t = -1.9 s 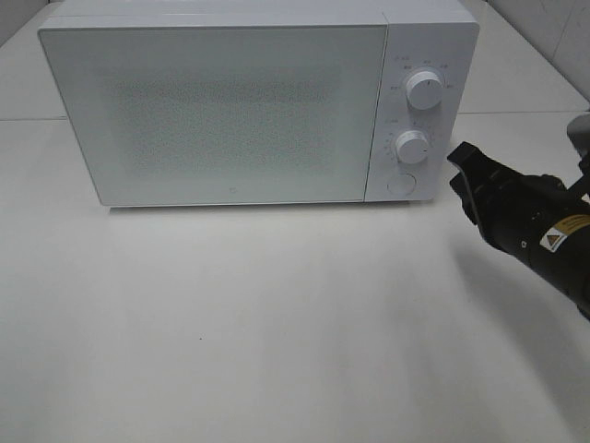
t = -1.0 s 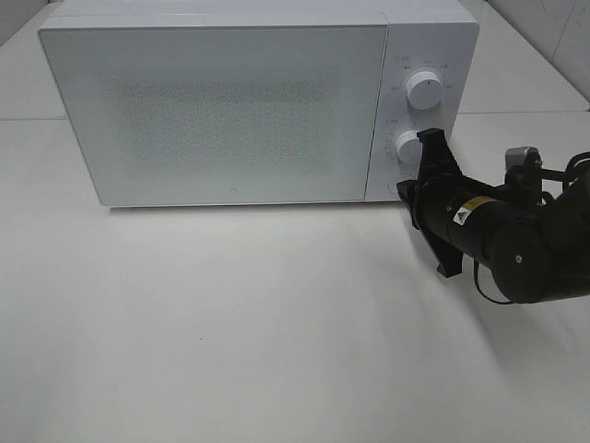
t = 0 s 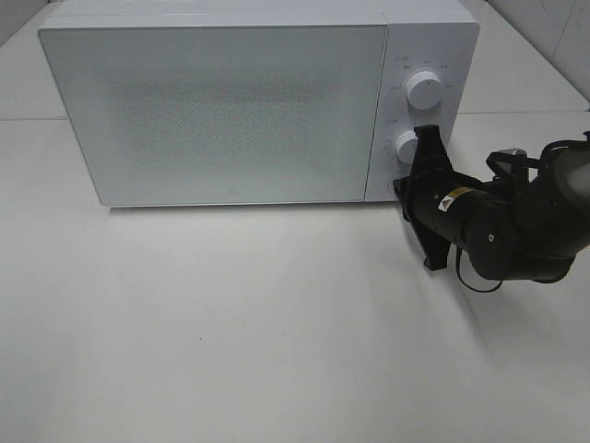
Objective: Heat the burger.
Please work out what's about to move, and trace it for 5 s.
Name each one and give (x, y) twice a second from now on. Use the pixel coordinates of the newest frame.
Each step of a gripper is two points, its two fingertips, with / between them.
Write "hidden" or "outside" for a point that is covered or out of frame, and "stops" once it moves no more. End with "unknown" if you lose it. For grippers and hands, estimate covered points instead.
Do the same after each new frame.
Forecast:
white microwave door: (224, 115) (224, 115) (224, 115) (224, 115) (224, 115) (224, 115) (210, 153) (167, 195) (139, 213) (116, 227) (116, 227)

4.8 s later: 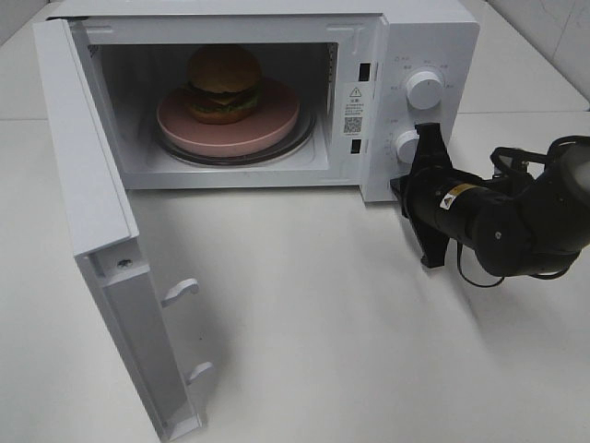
right gripper: (392, 182)/(392, 186) (409, 185)/(409, 189) (422, 190)/(422, 194) (454, 188)/(454, 193) (459, 187)/(457, 194) (394, 163)/(393, 186) (324, 136)/(324, 169) (270, 116)/(270, 154) (261, 118)/(261, 157) (244, 111)/(244, 150) (242, 104)/(242, 144)

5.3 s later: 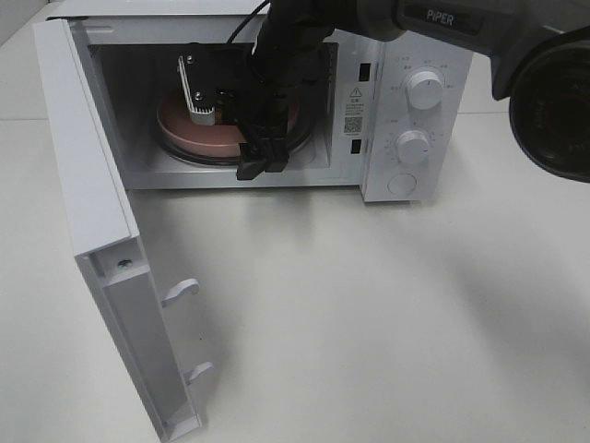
pink plate: (228, 118) (228, 118) (228, 118) (228, 118) (228, 118) (228, 118) (229, 120) (244, 122) (251, 128) (252, 138) (245, 149)
burger: (224, 85) (224, 85) (224, 85) (224, 85) (224, 85) (224, 85) (226, 86) (242, 87) (249, 92) (250, 101) (243, 111)
right gripper: (240, 100)/(240, 140) (237, 102)/(237, 143) (234, 107)/(234, 147) (236, 112)/(237, 152) (239, 118)/(241, 157) (242, 124)/(245, 163) (245, 140)/(246, 162) (249, 150)/(249, 163) (253, 158)/(254, 170) (256, 169)/(257, 182) (253, 182)/(254, 195)

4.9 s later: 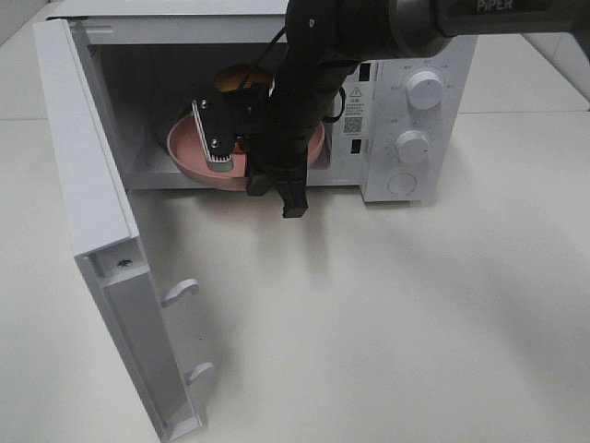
pink plate: (246, 146) (243, 159) (251, 156) (259, 153) (274, 153) (326, 167) (400, 186) (474, 184) (570, 170) (588, 159) hidden
burger: (244, 108) (241, 121) (249, 112) (257, 102) (273, 97) (325, 106) (397, 122) (472, 126) (569, 118) hidden hidden
right gripper: (253, 178)/(254, 191) (254, 193)/(255, 206) (271, 194)/(271, 208) (287, 196)/(288, 210) (310, 201)/(311, 217) (363, 224)/(365, 243) (426, 240)/(431, 265) (489, 238)/(490, 265) outside outside outside

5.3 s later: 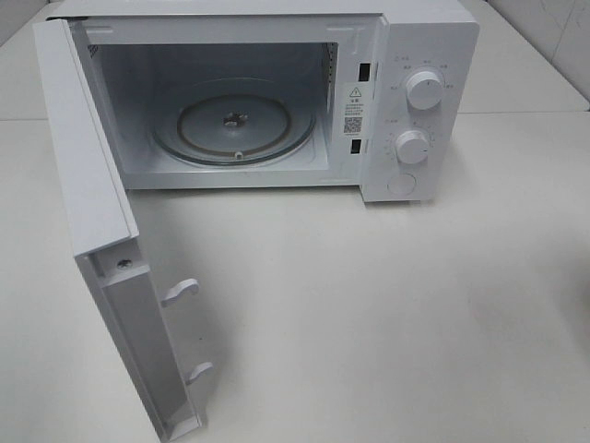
right gripper: outside outside (582, 287)/(579, 312) (561, 266)/(551, 288) (549, 254)/(535, 273) outside outside outside outside outside outside

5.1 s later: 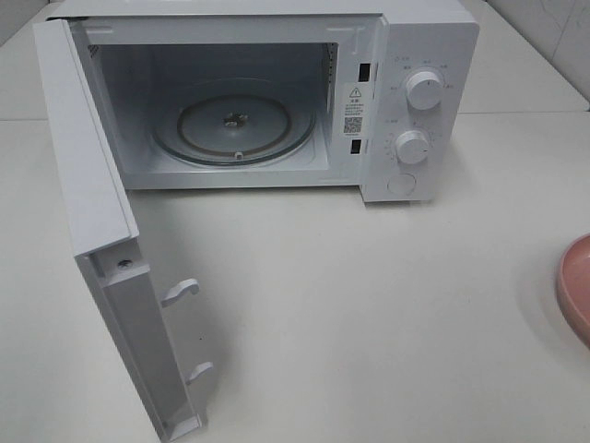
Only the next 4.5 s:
white microwave door: (116, 227) (116, 227) (116, 227) (116, 227) (116, 227) (116, 227) (116, 227) (116, 227) (126, 221) (166, 198)
left gripper: outside outside outside outside outside outside outside outside (37, 136)/(39, 148) (96, 142)/(97, 154)

